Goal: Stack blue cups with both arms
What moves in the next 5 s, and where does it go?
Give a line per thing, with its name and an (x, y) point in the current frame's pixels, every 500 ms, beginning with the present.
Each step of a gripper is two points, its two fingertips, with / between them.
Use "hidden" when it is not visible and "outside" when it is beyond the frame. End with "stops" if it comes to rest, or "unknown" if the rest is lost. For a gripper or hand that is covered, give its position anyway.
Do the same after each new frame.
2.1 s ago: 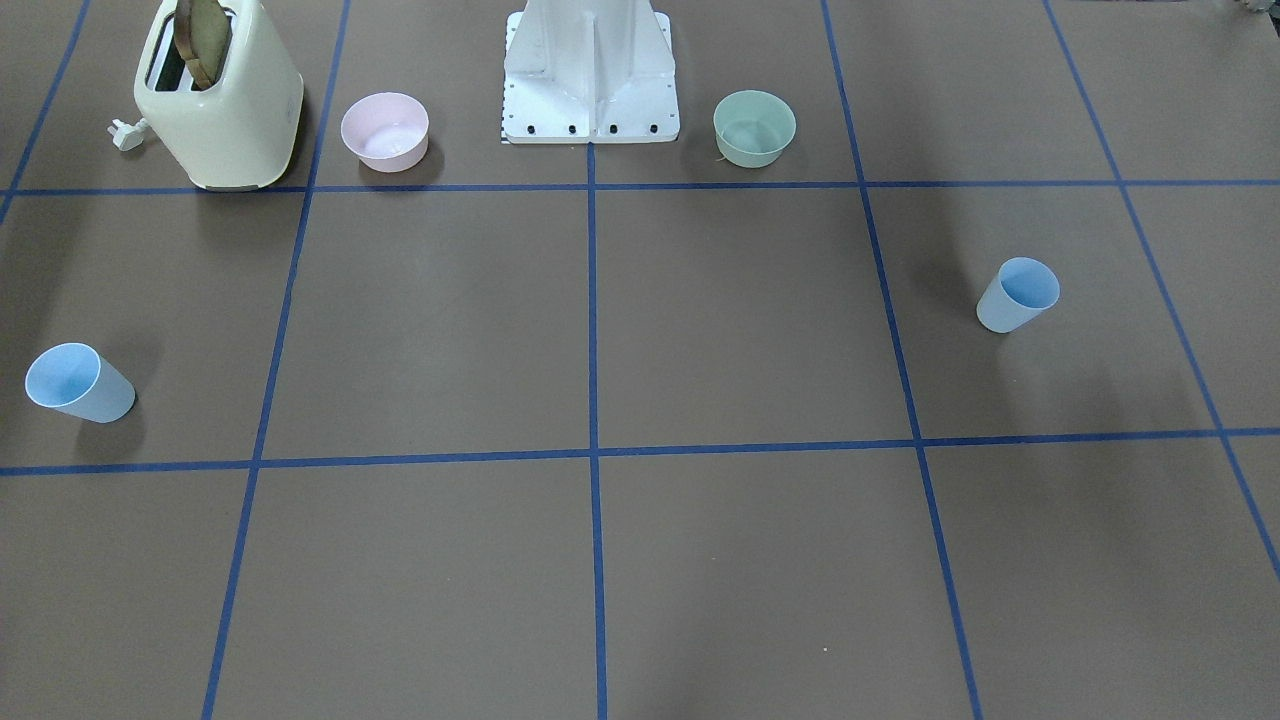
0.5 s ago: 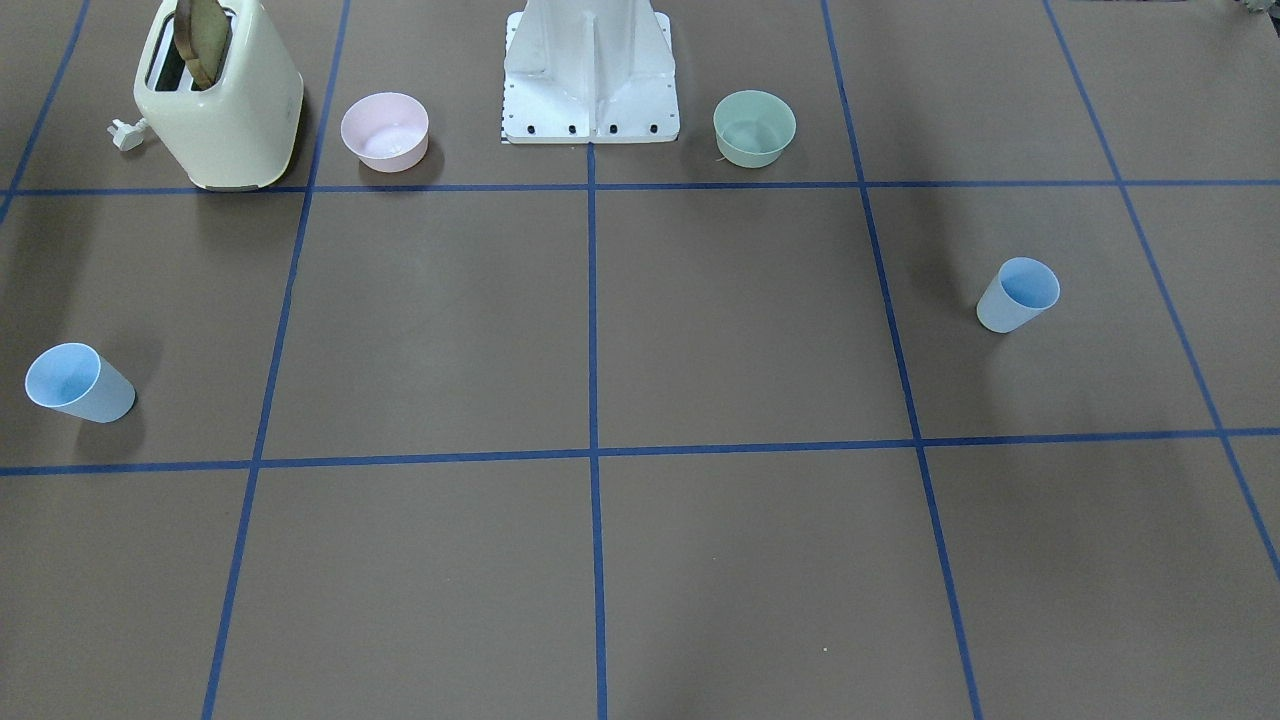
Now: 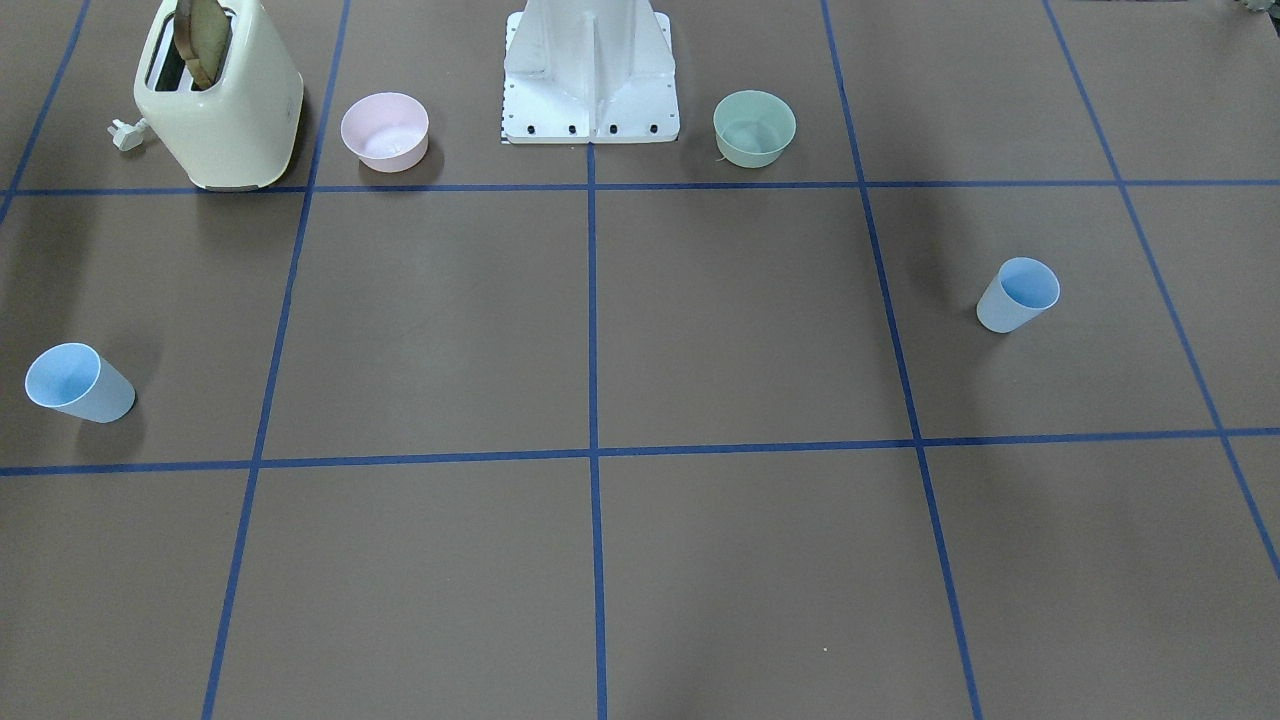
light blue cup: (1018, 294) (1018, 294) (1018, 294) (1016, 294) (978, 297) (940, 300) (895, 302) (779, 308) (662, 313) (587, 315) (580, 314)
robot's left gripper: outside (1266, 300)/(1191, 288) (1140, 300)/(1070, 290) (1091, 296)/(1043, 287) (1062, 292)/(1061, 292) (1030, 270)/(1029, 270) (940, 301)/(939, 301) (742, 301)/(741, 301) (633, 308)/(632, 308) (617, 311)/(616, 311) (615, 307)/(612, 307)

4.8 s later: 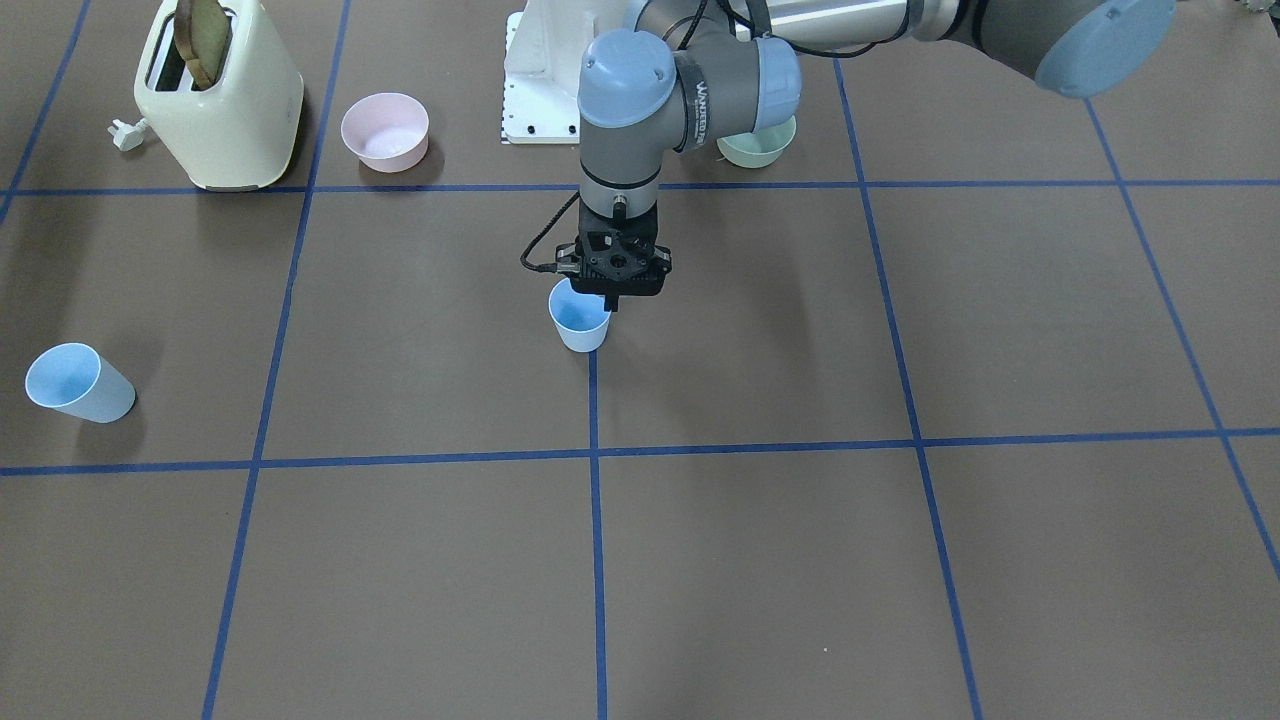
light blue cup: (80, 382) (80, 382) (80, 382) (80, 382) (80, 382) (80, 382) (80, 382) (97, 383) (129, 384) (160, 386) (238, 375)
robot's left gripper: (614, 308)/(613, 308) (642, 303)/(602, 301) (821, 312)/(738, 301) (1177, 343)/(1079, 323) outside outside outside outside outside outside outside
robot's right gripper: outside outside outside outside outside (48, 351)/outside (73, 356)/outside (70, 366)/(16, 383) (59, 378)/(55, 380) (117, 384)/(113, 385) (309, 351)/(306, 351)

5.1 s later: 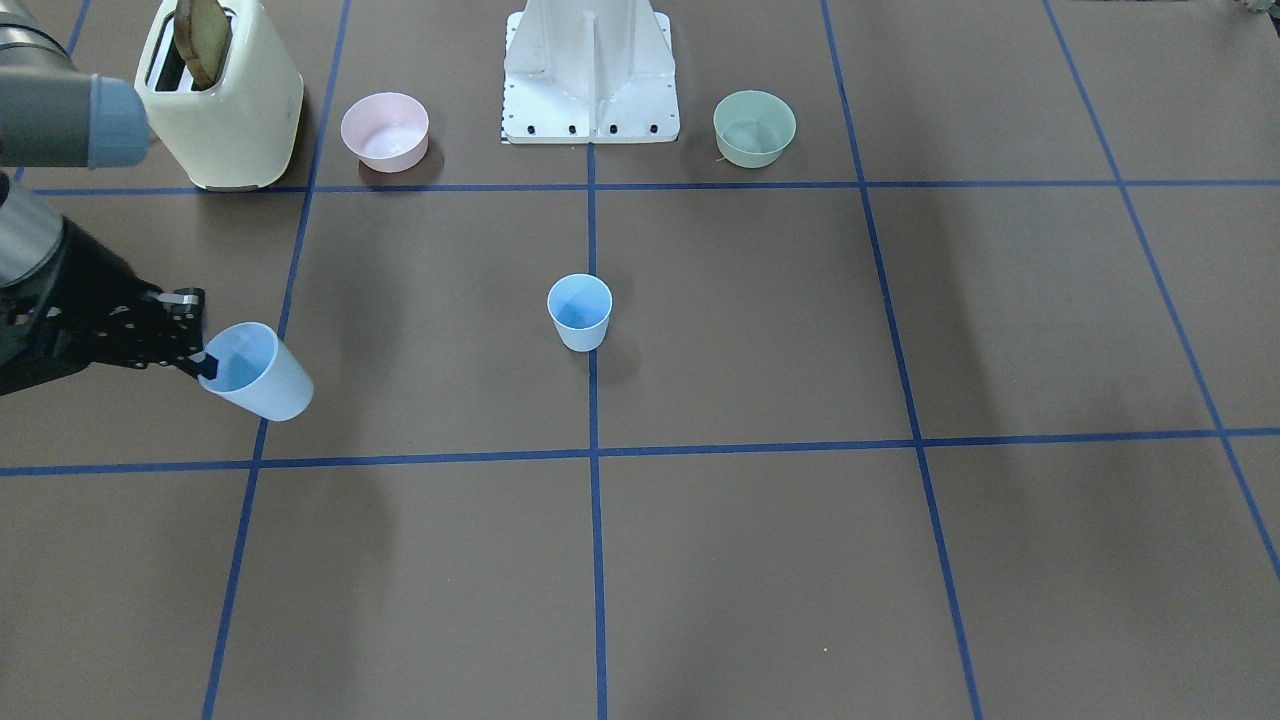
light blue cup: (256, 372) (497, 292) (581, 274) (582, 289) (579, 302) stops
robot's right gripper: (357, 337)/(354, 337) (530, 266)/(527, 266) (553, 262)/(550, 262) (556, 278)/(553, 278) (569, 292)/(538, 292) (532, 327)/(449, 329) (263, 406)/(164, 422) outside outside outside outside

